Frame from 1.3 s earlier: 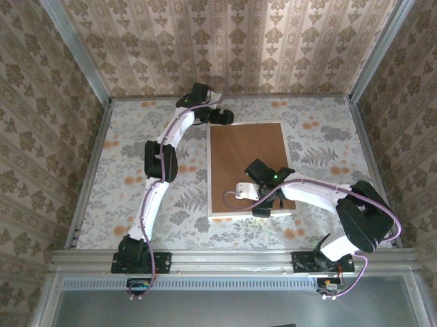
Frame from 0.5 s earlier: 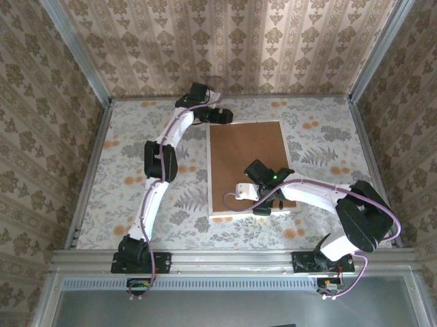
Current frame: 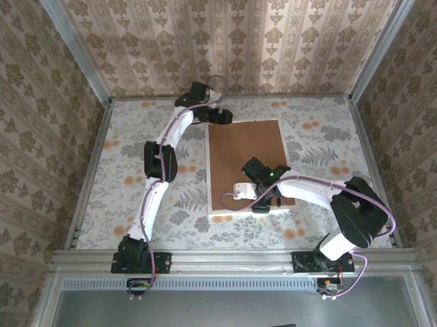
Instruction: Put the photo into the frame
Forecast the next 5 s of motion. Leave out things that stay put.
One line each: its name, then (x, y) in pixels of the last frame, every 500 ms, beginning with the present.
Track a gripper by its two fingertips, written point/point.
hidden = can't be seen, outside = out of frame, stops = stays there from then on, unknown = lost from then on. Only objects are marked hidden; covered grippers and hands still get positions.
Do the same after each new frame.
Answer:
white picture frame with brown backing: (248, 165) (248, 164) (247, 164) (247, 163) (247, 163) (247, 163) (247, 163) (244, 164) (234, 165) stops
robot's left gripper: (218, 119)/(232, 121) (218, 119)/(232, 121) (218, 119)/(232, 121) (218, 119)/(232, 121) (218, 119)/(232, 121) (216, 117)/(232, 118) (197, 116)/(215, 113) (188, 153)/(205, 146) (175, 158)/(192, 150) (184, 157)/(198, 154) (191, 150)/(199, 149)
robot's right gripper: (257, 206)/(257, 187) (256, 207)/(257, 188) (254, 206)/(255, 188) (252, 205)/(254, 186) (251, 200)/(252, 179) (250, 178)/(265, 164) (280, 164)/(300, 171) (271, 175)/(288, 183) (253, 184)/(273, 181) (241, 202)/(253, 184) (242, 203)/(254, 185)

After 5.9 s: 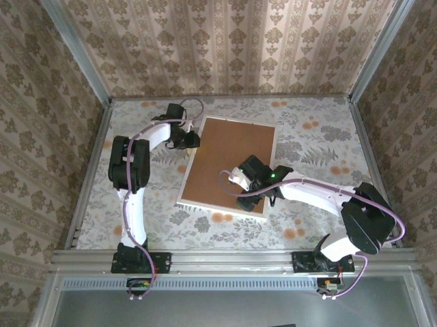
robot's left gripper: (194, 146)/(198, 146) (194, 146)/(197, 145) (195, 146)/(197, 146) (195, 146)/(197, 146) (191, 142)/(202, 142) (173, 137)/(189, 132) (173, 194)/(190, 186) (179, 212)/(197, 203) (189, 209)/(204, 198) (185, 200)/(199, 188) (171, 159)/(186, 150)
robot's right gripper: (242, 201)/(253, 183) (245, 206)/(254, 187) (246, 211)/(253, 191) (246, 210)/(251, 191) (239, 209)/(246, 187) (257, 125)/(277, 123) (255, 119)/(274, 121) (257, 121)/(275, 124) (264, 134)/(282, 138) (279, 149)/(297, 156) (278, 169)/(296, 178)

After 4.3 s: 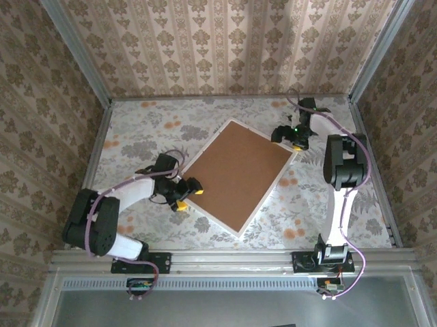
robot's left gripper: (186, 204)/(200, 192) (177, 179)/(191, 168) (163, 158)/(179, 151) (177, 177)/(191, 172) (180, 180)/(193, 175) (182, 180)/(194, 175) (179, 180)/(193, 174) (182, 180)/(194, 175) (185, 178)/(197, 173) stops
robot's right gripper: (273, 142)/(291, 147) (281, 163)/(299, 172) (282, 155)/(301, 164) (273, 147)/(290, 155) (269, 148)/(286, 155) stops

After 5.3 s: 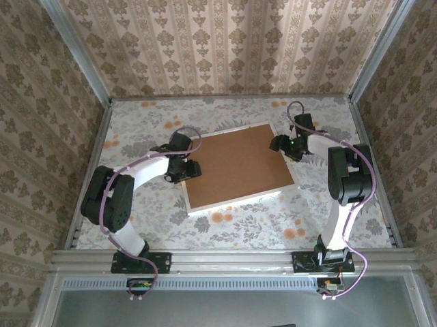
white picture frame with brown backing: (233, 165) (233, 165) (233, 165) (231, 166) (229, 167) (228, 167) (226, 167) (225, 167) (223, 167) (217, 168) (217, 168)
robot's left gripper: (186, 179)/(199, 175) (186, 179)/(197, 172) (186, 179)/(199, 175) (185, 180)/(200, 178) (181, 183)/(198, 183) (181, 184)/(195, 184) (179, 181)/(197, 181) (178, 178)/(195, 177) (178, 181)/(198, 182) (187, 178)/(207, 182) (181, 162)/(202, 162)
robot's right gripper: (270, 148)/(284, 156) (270, 149)/(283, 156) (270, 148)/(283, 156) (269, 149)/(283, 156) (265, 149)/(279, 156) (265, 150)/(278, 156) (265, 150)/(278, 157) (264, 151)/(277, 157) (264, 152)/(277, 157) (258, 155)/(271, 161) (258, 155)/(271, 161)

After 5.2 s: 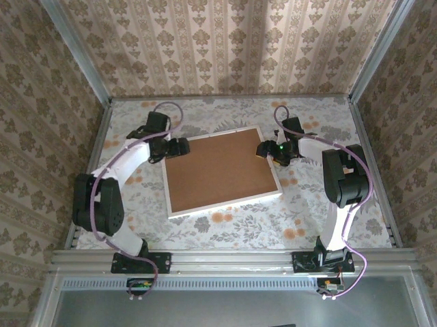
robot's left gripper: (167, 155)/(186, 150) (166, 157)/(183, 151) (166, 157)/(183, 152) (156, 170)/(174, 162) (163, 173)/(177, 165) (165, 171)/(178, 163) stops
robot's right gripper: (257, 155)/(271, 161) (256, 155)/(270, 161) (256, 155)/(270, 162) (255, 156)/(271, 163) (258, 159)/(271, 165) (276, 149)/(285, 154) (271, 153)/(278, 156) (269, 155)/(274, 157) stops

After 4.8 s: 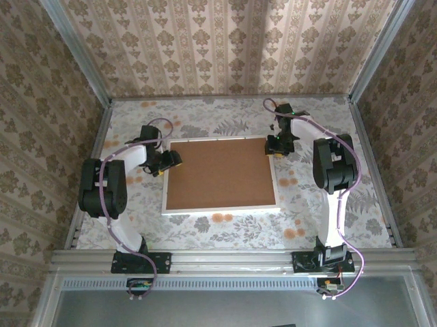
robot's right gripper: (268, 155)/(275, 155) (267, 155)/(275, 154) (266, 156)/(275, 153) (266, 158)/(277, 157) (275, 182)/(283, 183) stops

